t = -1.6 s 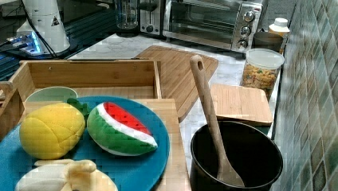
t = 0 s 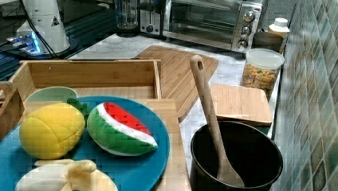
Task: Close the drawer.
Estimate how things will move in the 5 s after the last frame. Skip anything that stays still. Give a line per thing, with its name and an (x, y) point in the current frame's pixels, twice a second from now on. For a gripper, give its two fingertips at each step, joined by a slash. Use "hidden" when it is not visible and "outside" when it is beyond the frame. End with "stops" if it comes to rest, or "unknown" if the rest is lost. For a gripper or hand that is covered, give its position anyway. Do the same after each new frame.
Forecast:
wooden drawer: (89, 87) (89, 87) (89, 87) (89, 87) (89, 87) (89, 88) (88, 89) (88, 92) (84, 103) (80, 116) hidden
robot gripper: outside (148, 28)/(150, 27) (136, 42)/(138, 41) (124, 57)/(126, 55) (108, 62)/(110, 61) (102, 65)/(104, 64) (103, 67)/(105, 66) (104, 70)/(106, 69) (101, 79)/(103, 77) (98, 91)/(100, 89) (95, 99)/(97, 97)

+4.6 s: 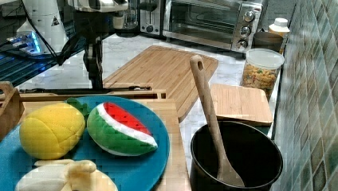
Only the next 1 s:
robot gripper: (97, 93)/(99, 91) (95, 100)/(97, 98) (93, 104)/(95, 102)

